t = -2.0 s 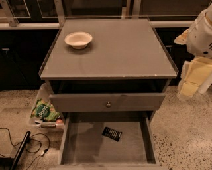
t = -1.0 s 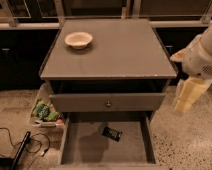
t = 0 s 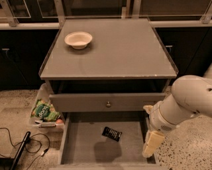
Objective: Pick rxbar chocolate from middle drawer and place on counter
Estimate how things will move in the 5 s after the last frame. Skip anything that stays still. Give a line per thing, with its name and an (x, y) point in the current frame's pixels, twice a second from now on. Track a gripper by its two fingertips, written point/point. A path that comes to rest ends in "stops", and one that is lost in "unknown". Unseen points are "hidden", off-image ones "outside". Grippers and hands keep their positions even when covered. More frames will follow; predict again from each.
robot gripper: (143, 107)/(145, 156) (141, 109)/(143, 157) (138, 112)/(137, 156) (135, 115)/(132, 154) (134, 118)/(131, 155) (132, 120)/(129, 156) (129, 120)/(125, 155) (126, 120)/(122, 154) (121, 121)/(118, 153) (118, 121)/(115, 153) (116, 123)/(113, 153)

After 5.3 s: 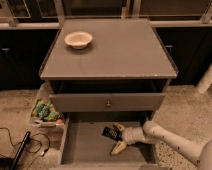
black rxbar chocolate bar: (112, 134) (112, 134) (112, 134) (112, 135) (112, 136) (112, 136) (112, 137) (115, 132) (119, 128) (125, 120) (134, 111)
robot gripper: (114, 124)/(112, 154) (113, 126)/(110, 150) (111, 127)/(108, 145) (110, 129)/(108, 141) (110, 130)/(109, 140) (110, 131)/(108, 140) (109, 132)/(108, 141) (113, 127)/(112, 136) (116, 123)/(115, 132) (122, 115)/(121, 124) (131, 105)/(130, 115)

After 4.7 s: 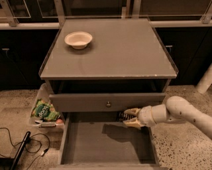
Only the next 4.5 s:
black rxbar chocolate bar: (127, 118) (136, 109) (140, 102) (140, 87) (140, 72) (138, 56) (132, 41) (125, 44) (124, 49) (123, 54)
robot gripper: (124, 112)/(123, 122) (133, 102)/(132, 113) (137, 95)/(136, 107) (136, 79)/(136, 92) (135, 64)/(136, 77) (133, 48)/(133, 62) (127, 33)/(128, 46) (121, 36)/(121, 48) (120, 42)/(121, 53) (120, 47)/(120, 58)

